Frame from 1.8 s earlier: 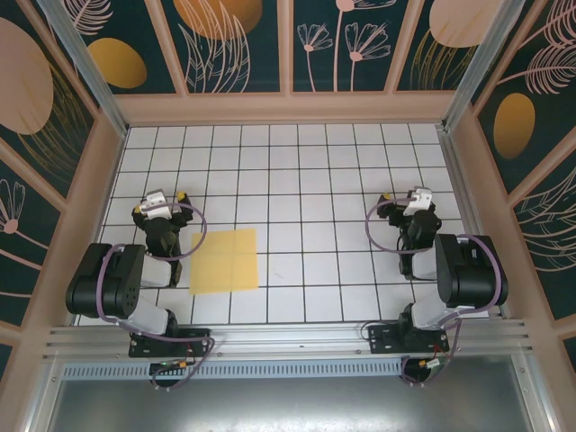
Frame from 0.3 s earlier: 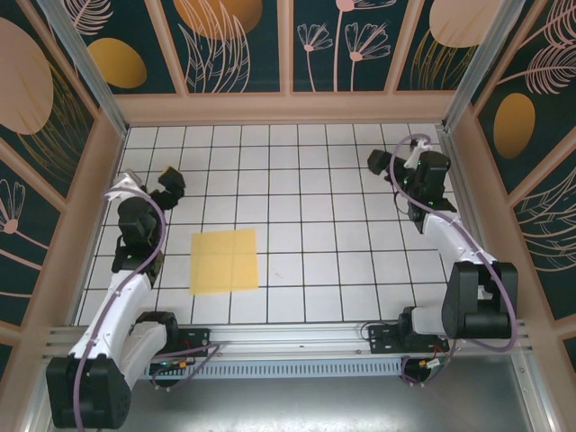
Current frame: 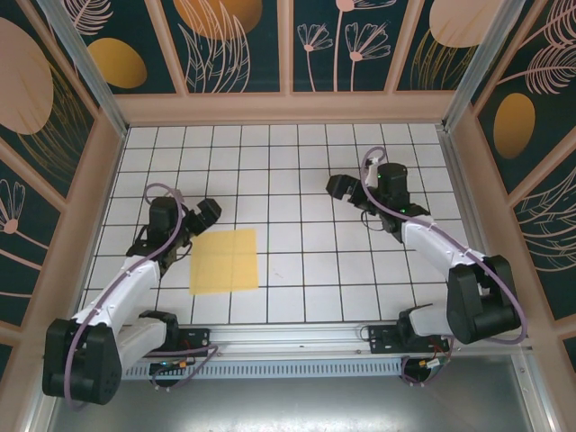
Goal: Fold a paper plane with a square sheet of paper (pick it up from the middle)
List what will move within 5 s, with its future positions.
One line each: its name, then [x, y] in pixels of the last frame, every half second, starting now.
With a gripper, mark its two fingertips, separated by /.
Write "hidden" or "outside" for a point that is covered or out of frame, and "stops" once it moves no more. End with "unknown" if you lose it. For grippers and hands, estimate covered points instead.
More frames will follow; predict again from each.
yellow square paper sheet: [223, 261] [223, 261] [242, 254] [249, 251] [255, 248] [265, 244] [281, 239] [291, 236] stops
robot's left gripper: [192, 223]/[214, 207] [211, 244]/[234, 229] [237, 243]/[259, 227] [248, 218]/[268, 200] [201, 223]/[220, 202] [198, 225]/[219, 206] [200, 222]/[224, 205] [197, 220]/[222, 204] [201, 221]/[227, 207] stops
robot's right gripper: [330, 182]/[352, 191] [320, 189]/[343, 197] [319, 195]/[342, 204] [298, 214]/[317, 219] [252, 234]/[270, 236] [263, 239]/[282, 239] [278, 218]/[304, 214] [277, 226]/[307, 224] [276, 228]/[306, 224] [276, 230]/[305, 225] [278, 229]/[300, 226]

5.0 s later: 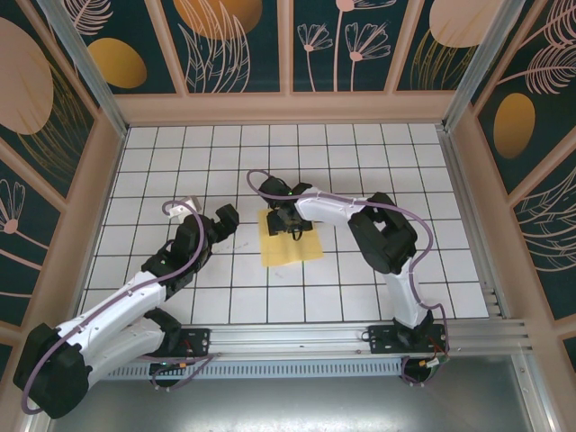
yellow square paper sheet: [290, 235] [285, 232] [285, 217] [291, 227] [303, 230] stops
robot's left gripper: [203, 223]/[229, 209] [205, 222]/[230, 208] [213, 221]/[239, 207] [232, 219]/[258, 208] [243, 220]/[266, 210] [245, 219]/[268, 210] [245, 219]/[268, 209] [245, 218]/[268, 209] [247, 220]/[267, 212] [257, 221]/[266, 217] [285, 220]/[285, 220]
robot's right gripper: [278, 229]/[300, 226] [280, 222]/[288, 222] [285, 207]/[292, 211] [294, 217]/[308, 223] [307, 219]/[324, 225] [304, 222]/[325, 227] stops

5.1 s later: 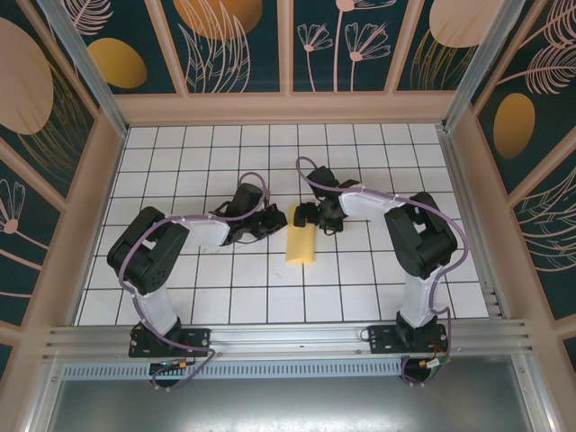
robot's left gripper: [286, 223]/[286, 222] [291, 225]/[292, 225] [291, 229]/[291, 229] [290, 229]/[291, 228] [290, 226]/[290, 226] [290, 226]/[291, 226] [266, 200]/[271, 198] [262, 206]/[266, 204] stops
robot's right gripper: [301, 225]/[326, 228] [301, 225]/[326, 228] [301, 225]/[326, 228] [300, 221]/[324, 226] [306, 212]/[316, 217] [306, 225]/[320, 230] [306, 226]/[321, 231] stops

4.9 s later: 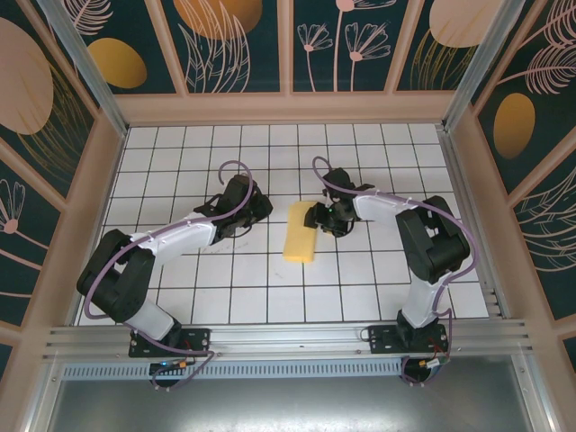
robot's left gripper: [263, 208]/[268, 205] [263, 208]/[268, 205] [264, 209]/[269, 206] [264, 209]/[269, 206] [265, 210]/[270, 207] [266, 211]/[271, 209] [270, 212]/[274, 210] [291, 219]/[291, 219] [294, 225]/[295, 225] stops
robot's right gripper: [309, 226]/[324, 230] [308, 226]/[326, 230] [308, 228]/[326, 230] [308, 227]/[327, 230] [309, 228]/[327, 230] [308, 228]/[327, 231] [308, 228]/[327, 230] [308, 228]/[327, 231] [308, 229]/[327, 231] [306, 226]/[327, 229] [306, 215]/[308, 216]

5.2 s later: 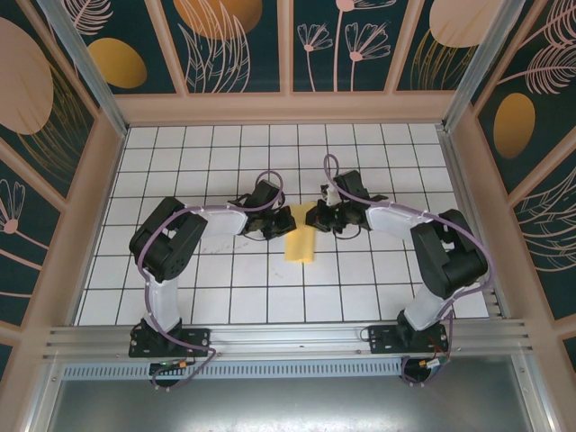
robot's right gripper: [305, 223]/[305, 223] [310, 241]/[310, 241] [311, 241]/[311, 242] [312, 253]/[312, 253] [310, 253]/[310, 253] [310, 258]/[310, 258] [310, 255]/[310, 255] [313, 234]/[313, 234] [316, 237]/[316, 237] [313, 227]/[313, 227] [313, 209]/[313, 209]

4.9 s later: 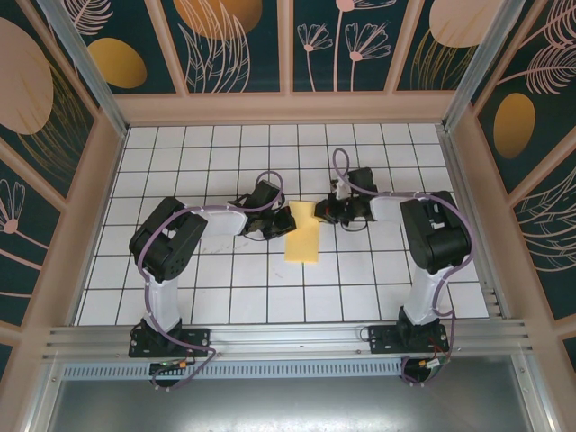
robot's right gripper: [313, 215]/[313, 215] [315, 215]/[315, 215] [313, 200]/[313, 200] [314, 205]/[314, 205] [314, 200]/[314, 200] [315, 199]/[315, 199] [312, 220]/[312, 220] [312, 223]/[313, 223] [313, 240]/[313, 240] [308, 256]/[308, 256] [312, 255]/[312, 255]

